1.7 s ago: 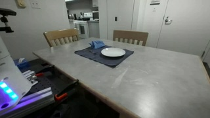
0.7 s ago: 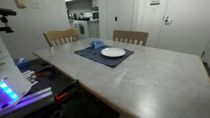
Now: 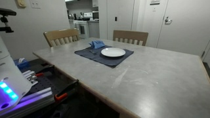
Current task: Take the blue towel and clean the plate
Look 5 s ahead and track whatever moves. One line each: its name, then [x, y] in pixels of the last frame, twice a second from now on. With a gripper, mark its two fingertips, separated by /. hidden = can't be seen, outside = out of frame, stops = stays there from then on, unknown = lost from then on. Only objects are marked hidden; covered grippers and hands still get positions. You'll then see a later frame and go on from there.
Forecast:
gripper: outside [83, 8]/[72, 6] [85, 19]/[74, 17] [86, 25]/[76, 23] [89, 30]/[79, 28] [92, 31]/[84, 30] [92, 31]/[85, 29] [97, 34]/[91, 32] [99, 37]/[94, 34] [99, 38]/[94, 36] [97, 40]/[91, 38]

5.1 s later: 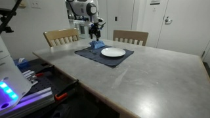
blue towel: [97, 44] [97, 44] [97, 44] [97, 44] [100, 42] [104, 39] [110, 38] [114, 40] [113, 41] [109, 45] [109, 48]
gripper: [97, 41]/[92, 39] [98, 42]/[92, 40] [97, 43]/[93, 42] [96, 44]/[94, 43] [97, 42]/[96, 42] [102, 38]/[102, 38] [109, 38]/[108, 38] [114, 40]/[114, 40] [110, 39]/[110, 39] [106, 42]/[106, 43] [108, 46]/[108, 46]

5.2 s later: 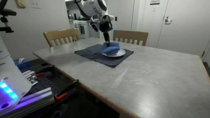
blue towel: [110, 49] [108, 50] [109, 49] [111, 49] [113, 49] [115, 49] [116, 49] [116, 48] [116, 49] [119, 51] [115, 51]
gripper: [109, 47]/[109, 47] [107, 49]/[107, 49] [107, 48]/[107, 48] [109, 48]/[109, 48] [112, 48]/[112, 48] [114, 49]/[114, 49] [116, 48]/[116, 47] [115, 44]/[115, 43] [114, 49]/[114, 48] [117, 52]/[117, 51] [112, 51]/[112, 51]

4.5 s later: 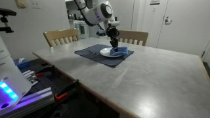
blue towel: [119, 51] [115, 51] [111, 50] [115, 50] [114, 51] [109, 51] [114, 50] [114, 52] [112, 51] [110, 49] [109, 45]
gripper: [117, 52]/[117, 51] [112, 51]/[112, 51] [110, 50]/[110, 50] [113, 49]/[114, 49] [114, 51]/[114, 51] [108, 51]/[108, 51] [112, 50]/[112, 49] [113, 52]/[114, 52] [108, 51]/[108, 51] [111, 50]/[111, 49] [114, 47]/[114, 47]

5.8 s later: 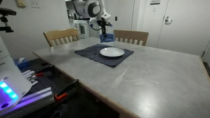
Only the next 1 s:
blue towel: [107, 38] [103, 41] [98, 44]
gripper: [105, 37]/[105, 36] [98, 41]/[98, 40] [97, 45]/[96, 45]

